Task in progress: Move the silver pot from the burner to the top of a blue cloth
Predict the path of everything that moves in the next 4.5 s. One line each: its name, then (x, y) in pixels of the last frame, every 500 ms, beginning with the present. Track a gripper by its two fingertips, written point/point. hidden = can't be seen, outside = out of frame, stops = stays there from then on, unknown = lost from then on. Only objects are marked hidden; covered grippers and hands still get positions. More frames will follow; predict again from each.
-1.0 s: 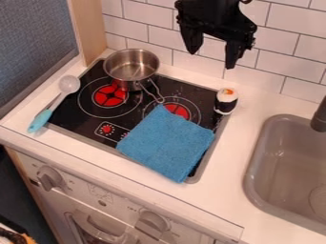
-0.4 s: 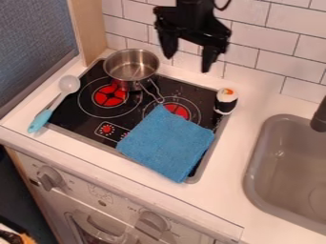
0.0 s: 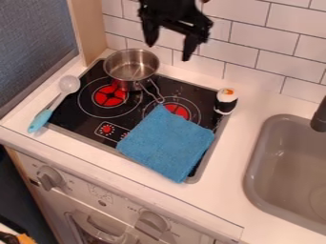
silver pot: (132, 71) (132, 71) (132, 71) (131, 72) (123, 75) (120, 58) (149, 47) (175, 97) (173, 126) (168, 137)
black robot gripper: (150, 46)/(185, 61) (138, 61)/(170, 73) (136, 78)/(166, 89) (142, 83)/(155, 88) (145, 82)/(151, 85) (142, 67)/(148, 70) (175, 62)/(181, 66) (203, 114)/(211, 120) (197, 141)/(206, 147) (187, 150)/(201, 158)

